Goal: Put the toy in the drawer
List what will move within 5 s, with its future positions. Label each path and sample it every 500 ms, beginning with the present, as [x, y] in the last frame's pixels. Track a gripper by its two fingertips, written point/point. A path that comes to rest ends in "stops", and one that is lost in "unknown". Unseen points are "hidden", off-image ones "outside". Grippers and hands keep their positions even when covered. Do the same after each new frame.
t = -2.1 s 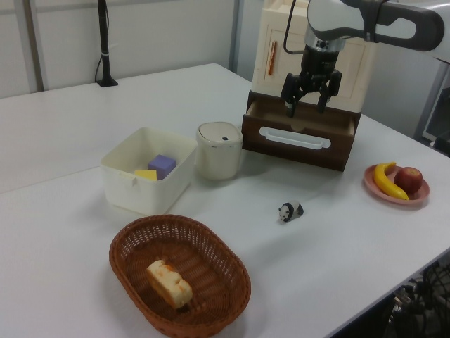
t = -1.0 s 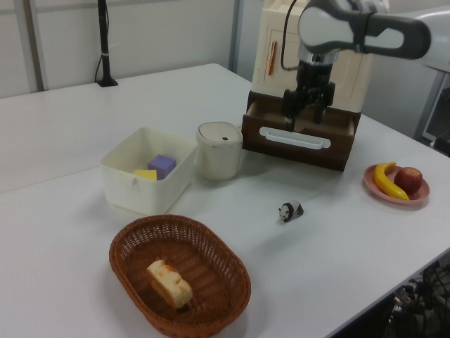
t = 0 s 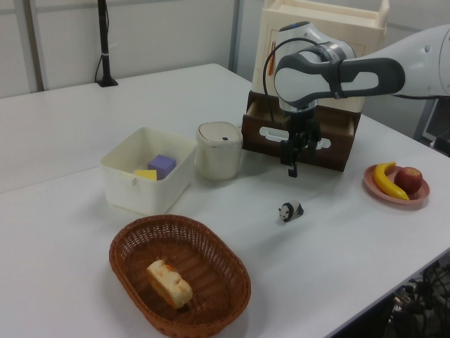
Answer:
gripper: [312, 161]/[292, 175] [312, 161]/[292, 175] [312, 161]/[292, 175] [311, 161]/[295, 177] [311, 161]/[295, 177] [311, 161]/[295, 177] [310, 161]/[298, 178] [310, 161]/[299, 178] [310, 161]/[299, 178] [307, 161]/[303, 178] [310, 169]/[306, 186]

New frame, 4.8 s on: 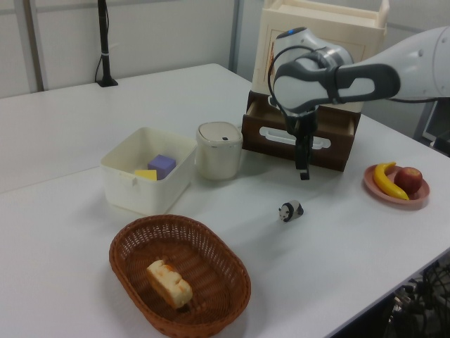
gripper: [309, 161]/[306, 179] [307, 168]/[304, 185] [307, 168]/[305, 185] [307, 168]/[305, 185] [307, 168]/[305, 185] [307, 168]/[305, 185] [307, 168]/[305, 185] [308, 168]/[304, 185] [309, 166]/[298, 183] [304, 164]/[278, 175] [309, 174]/[277, 175]

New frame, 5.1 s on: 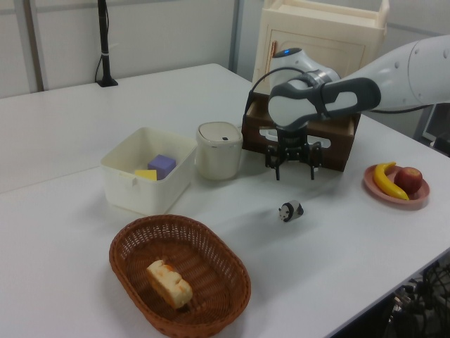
gripper: [311, 178]/[280, 178] [313, 183]/[284, 193] [309, 182]/[281, 192] [307, 180]/[276, 185] [312, 190]/[282, 186] [322, 213]/[293, 208] [317, 208]/[289, 202] [308, 206]/[280, 198] [304, 210]/[276, 202] [303, 214]/[275, 206] [295, 216]/[283, 213]

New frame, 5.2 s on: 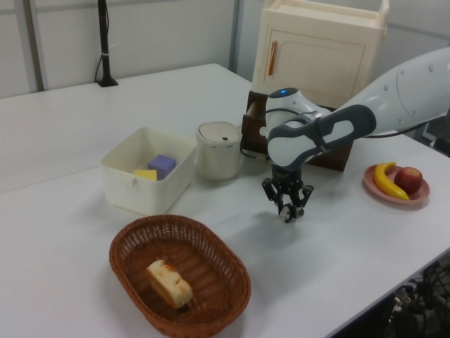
small panda toy: [290, 212] [277, 182] [263, 144] [271, 116] [289, 101] [295, 107] [300, 118] [294, 125] stops
gripper: [295, 216]/[282, 213] [282, 184]/[269, 180] [267, 148]/[254, 144] [275, 121]/[263, 115] [293, 105]/[282, 98] [306, 106]/[295, 100] [304, 123]/[293, 117] [311, 123]/[288, 112] [300, 101]/[277, 88] [278, 97]/[248, 96] [313, 100]/[287, 105]

